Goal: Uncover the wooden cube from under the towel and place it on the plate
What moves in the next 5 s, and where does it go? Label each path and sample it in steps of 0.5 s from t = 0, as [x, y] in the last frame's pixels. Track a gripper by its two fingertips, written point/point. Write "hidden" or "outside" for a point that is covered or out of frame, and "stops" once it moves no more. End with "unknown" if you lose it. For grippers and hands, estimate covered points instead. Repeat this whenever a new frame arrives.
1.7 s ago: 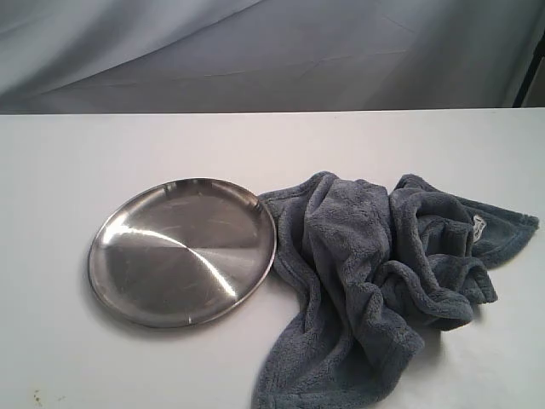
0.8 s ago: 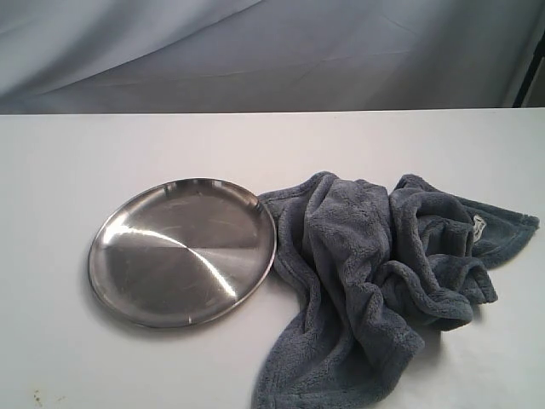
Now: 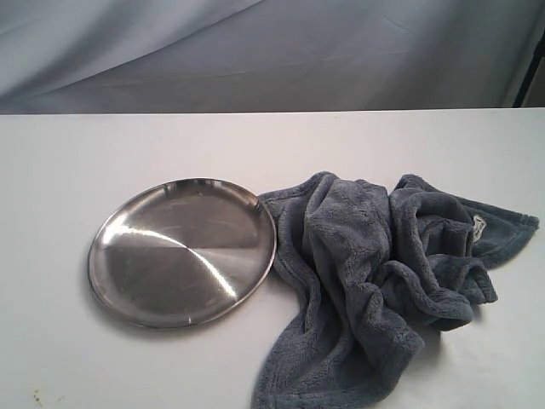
robot's left gripper: outside outside outside [213, 304]/[213, 304] [324, 245]/[324, 245] [401, 219]/[401, 219] [340, 151]/[341, 151] [296, 163]/[296, 163] [260, 194]/[260, 195] [331, 292]/[331, 292] [375, 224]/[376, 224]

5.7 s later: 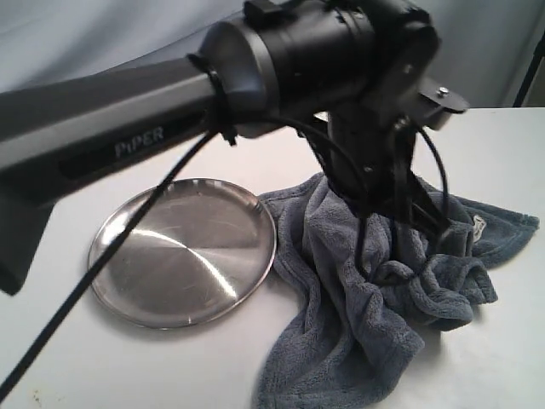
grey-blue towel: [379, 277] [379, 277] [379, 277] [379, 277] [379, 277] [379, 277] [379, 277] [380, 278] [380, 278] [382, 272] [391, 253]
robot's left gripper: [367, 218]/[367, 218] [351, 212]/[413, 257] [368, 260]/[435, 305] [398, 260]/[402, 263] [322, 291]/[323, 292] [293, 299]/[336, 338] [285, 329]/[326, 369] [304, 352]/[314, 361] [309, 356]/[310, 358] [320, 330]/[321, 332] [368, 225]/[370, 226]

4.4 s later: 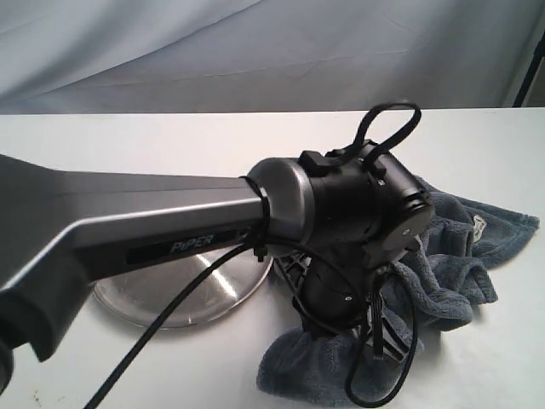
grey-blue towel: [381, 275] [389, 257] [398, 238] [415, 219] [453, 212] [461, 260] [464, 260] [467, 260] [468, 267] [468, 277] [467, 277]
round steel plate: [182, 252] [184, 260] [186, 268] [188, 274] stops
robot's left gripper: [317, 339]/[318, 340] [355, 249]/[357, 251] [380, 136]/[382, 137] [445, 67]/[447, 68] outside outside outside outside [500, 220]/[517, 227] [467, 183]/outside [416, 162]/[492, 195]

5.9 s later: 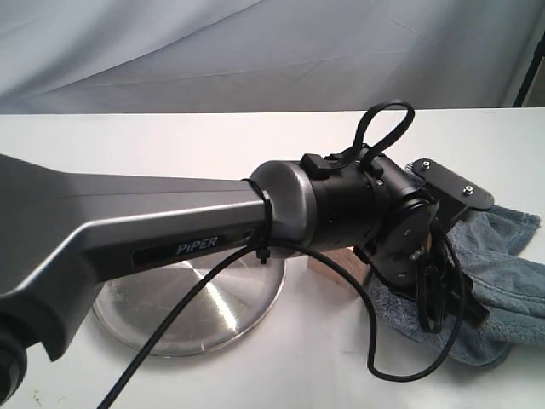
grey-blue towel: [464, 277] [469, 278] [474, 279] stops
robot's left gripper: [400, 271]/[450, 311] [485, 253]/[489, 257] [543, 289]/outside [515, 266]/outside [473, 206]/[538, 264] [352, 200]/[410, 237] [314, 194]/[382, 236] [323, 199]/[394, 234] [320, 216]/[387, 254] [317, 230]/[381, 269] [315, 236]/[377, 278]

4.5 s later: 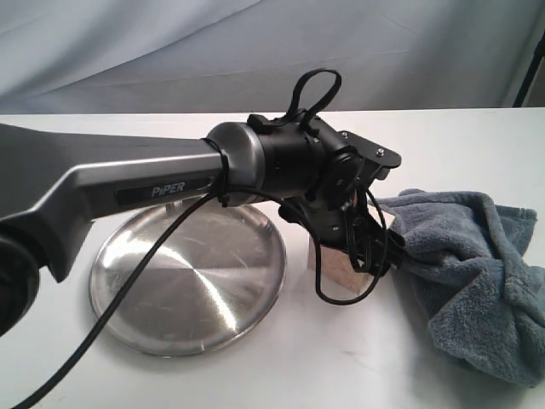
grey-blue towel: [475, 277] [475, 277] [475, 277] [475, 277] [472, 276] [468, 275] [465, 275] stops
wooden cube: [350, 243] [350, 243] [349, 241] [348, 240] [347, 218] [344, 191] [304, 165] [272, 155] [244, 148] [218, 189] [193, 230]
robot's left gripper: [317, 230]/[381, 269] [315, 236]/[377, 278] [320, 240]/[372, 274] [320, 240]/[372, 274] [320, 208]/[372, 244] [312, 183]/[368, 217] [276, 161]/[332, 190] [252, 150]/[310, 179] [207, 155]/[273, 176] [177, 198]/[244, 208] [151, 244]/[217, 250]

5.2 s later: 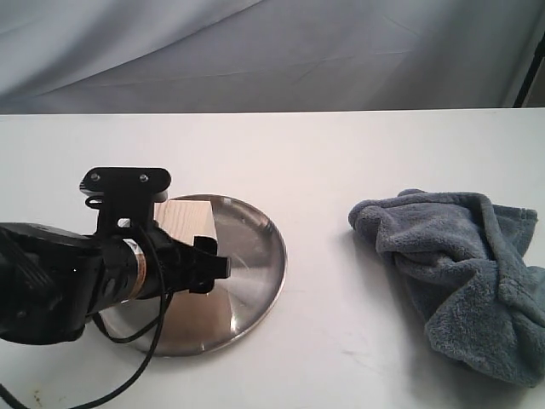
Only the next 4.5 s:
wooden cube: [182, 246] [181, 261] [180, 267] stops
robot's left gripper: [147, 257]/[213, 260] [155, 274]/[217, 282] [155, 275]/[220, 284] [148, 259]/[220, 265] [138, 202]/[215, 212] [141, 172]/[164, 179] [151, 174]/[154, 176] [159, 175]/[159, 178] [120, 183]/[120, 183] outside

